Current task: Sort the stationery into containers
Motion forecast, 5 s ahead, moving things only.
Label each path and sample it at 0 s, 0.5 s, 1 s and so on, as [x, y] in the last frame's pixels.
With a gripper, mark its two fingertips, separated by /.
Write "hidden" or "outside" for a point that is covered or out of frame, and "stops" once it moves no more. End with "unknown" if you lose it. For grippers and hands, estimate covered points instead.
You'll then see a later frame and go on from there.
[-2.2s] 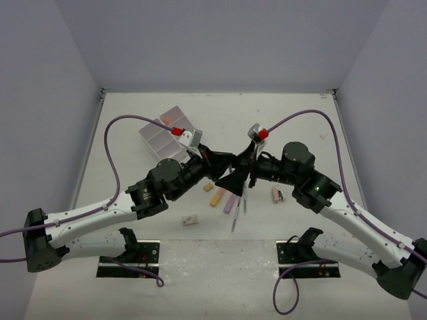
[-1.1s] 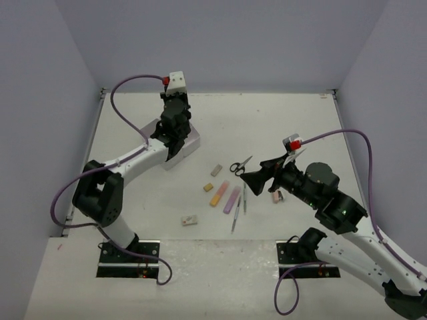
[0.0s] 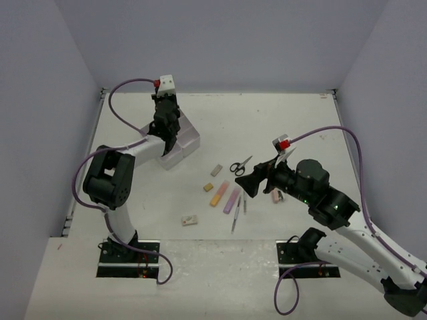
green-tipped pen: [245, 198] [245, 198] [245, 198] [245, 198] [245, 198] [243, 186] [236, 181] hidden hidden hidden hidden
robot's left gripper: [163, 90]/[164, 90] [143, 97]/[166, 89] [141, 118]/[165, 109] [144, 138]/[168, 133] [147, 140]/[171, 135] [200, 151]/[213, 153] [230, 159]/[235, 166] [236, 161]/[236, 162] [182, 98]/[183, 98] [158, 92]/[159, 92] [152, 99]/[171, 92]
robot's right gripper: [236, 178]/[253, 167] [230, 177]/[250, 171] [243, 185]/[249, 185] [245, 191]/[249, 191] [245, 193]/[246, 194] [241, 175]/[242, 174] [234, 182]/[234, 182] [232, 180]/[235, 177] [245, 175]/[264, 165] [245, 176]/[264, 167] [239, 177]/[260, 171]

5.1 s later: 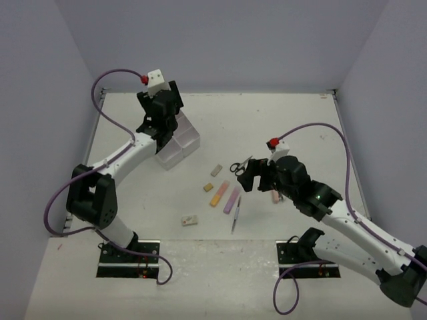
purple-tipped pen: [236, 214] [236, 214] [236, 214] [239, 202] [242, 188] [238, 181] [236, 167] hidden hidden hidden hidden
robot's left gripper: [151, 100]/[171, 93] [135, 110]/[159, 100] [137, 134]/[161, 126] [139, 137]/[163, 130] [196, 147]/[210, 149] [231, 161]/[237, 169] [240, 157]/[241, 157] [175, 99]/[176, 99] [159, 95]/[160, 94] [156, 104]/[172, 98] [139, 109]/[161, 97]
robot's right gripper: [239, 177]/[260, 173] [240, 190]/[251, 191] [234, 213]/[241, 213] [236, 215]/[237, 215] [242, 191]/[243, 191] [238, 184]/[239, 183] [229, 183]/[250, 172] [241, 182]/[264, 176] [241, 185]/[264, 178] [235, 189]/[257, 182] [222, 195]/[241, 193]

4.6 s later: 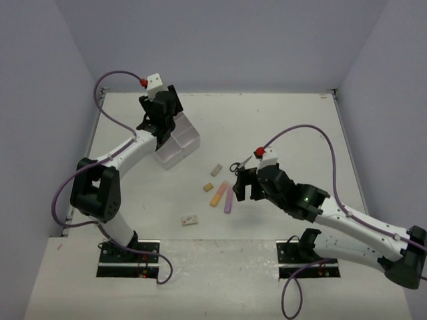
purple highlighter: [230, 199] [230, 199] hidden hidden [242, 174] [243, 171] [224, 140] hidden hidden hidden [178, 131]
robot's left gripper: [154, 106]/[172, 99] [139, 114]/[161, 103] [142, 135]/[164, 127] [183, 147]/[198, 144] [226, 155]/[237, 156] [247, 163]/[248, 163] [232, 136]/[234, 136] [180, 94]/[182, 94] [173, 107]/[175, 107] [173, 115]/[182, 115] [166, 109]/[188, 109]
robot's right gripper: [234, 188]/[256, 182] [222, 197]/[240, 195] [227, 206]/[232, 206] [234, 194]/[239, 194] [240, 185]/[245, 184] [240, 182]/[245, 181] [245, 181]/[267, 178] [256, 185]/[277, 183] [255, 189]/[277, 186] [249, 191]/[271, 188] [227, 195]/[248, 190]

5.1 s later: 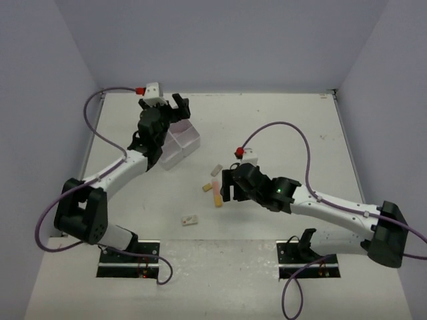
orange highlighter: [217, 193] [217, 193] [224, 191] [237, 173] [248, 168] [251, 166] [251, 164] [245, 164] [239, 165] [230, 149] [223, 138]
robot's left gripper: [164, 102]/[186, 99] [142, 121]/[165, 115] [159, 142]/[181, 140] [208, 151]/[219, 155] [221, 150]/[230, 156] [217, 143]/[225, 151] [217, 148]/[223, 153] [221, 152]/[227, 155] [237, 151]/[244, 156] [246, 154]/[248, 155] [190, 109]/[193, 108]
robot's right gripper: [221, 191]/[241, 188] [214, 198]/[224, 196] [221, 198]/[226, 197] [237, 185]/[242, 184] [248, 180]/[253, 179] [250, 178]/[255, 177] [250, 179]/[255, 177] [244, 182]/[248, 179] [238, 181]/[243, 179] [235, 180]/[244, 175] [242, 181]/[264, 174]

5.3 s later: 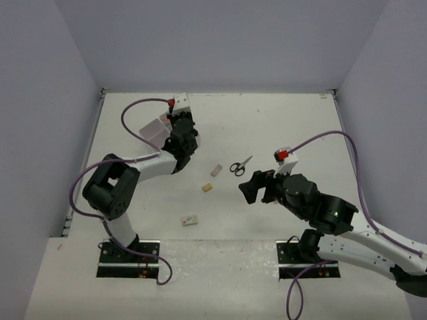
grey-beige eraser: [216, 170] [216, 170] [216, 170] [216, 170] [216, 170] [216, 170] [215, 168] [212, 161] [199, 150] [188, 141] [188, 140]
robot's left gripper: [176, 107]/[178, 106] [169, 105]/[172, 104] [163, 115]/[183, 109] [151, 119]/[174, 112] [143, 145]/[167, 145] [146, 158]/[170, 160] stops
robot's right gripper: [240, 185]/[261, 178] [235, 187]/[256, 180] [232, 188]/[253, 181] [216, 179]/[229, 179] [213, 167]/[223, 168] [213, 171]/[222, 172] [213, 170]/[220, 171] [214, 168]/[217, 168] [188, 131]/[191, 132] [187, 141]/[190, 142] [186, 135]/[190, 136]

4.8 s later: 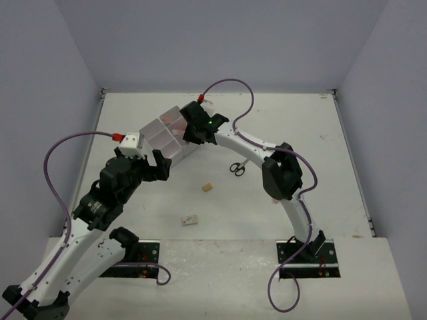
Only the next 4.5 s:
robot's right gripper: [187, 138]/[191, 139] [184, 135]/[190, 137] [189, 141]/[200, 143] [197, 173]/[214, 169] [201, 193]/[214, 188] [200, 192]/[211, 187] [199, 189]/[208, 184] [201, 187]/[205, 185] [201, 188]/[206, 186] [204, 189]/[210, 187]

